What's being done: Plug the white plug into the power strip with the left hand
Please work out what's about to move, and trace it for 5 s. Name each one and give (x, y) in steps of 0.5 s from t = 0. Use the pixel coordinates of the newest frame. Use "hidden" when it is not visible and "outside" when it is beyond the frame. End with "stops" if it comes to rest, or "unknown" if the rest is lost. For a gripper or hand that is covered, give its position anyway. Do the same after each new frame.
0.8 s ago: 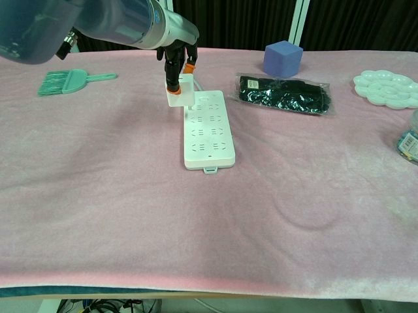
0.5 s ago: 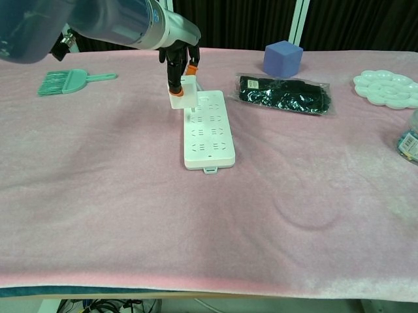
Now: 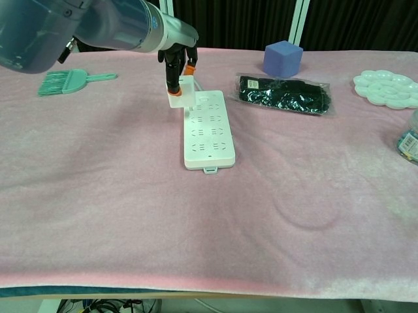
white plug: (181, 92) (189, 98) (195, 103) (194, 104) (189, 103) (189, 104) (193, 108) stops
robot's left hand: (177, 64) (184, 72) (190, 77) (191, 78) (185, 75) (188, 78) (191, 81) (194, 84) (203, 90) (201, 94) (199, 97)

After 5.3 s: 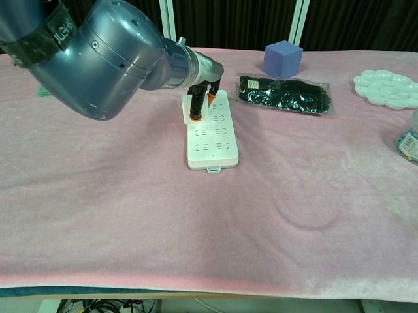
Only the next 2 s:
robot's left hand: (199, 97) (200, 97) (202, 87) (189, 69) (53, 9)

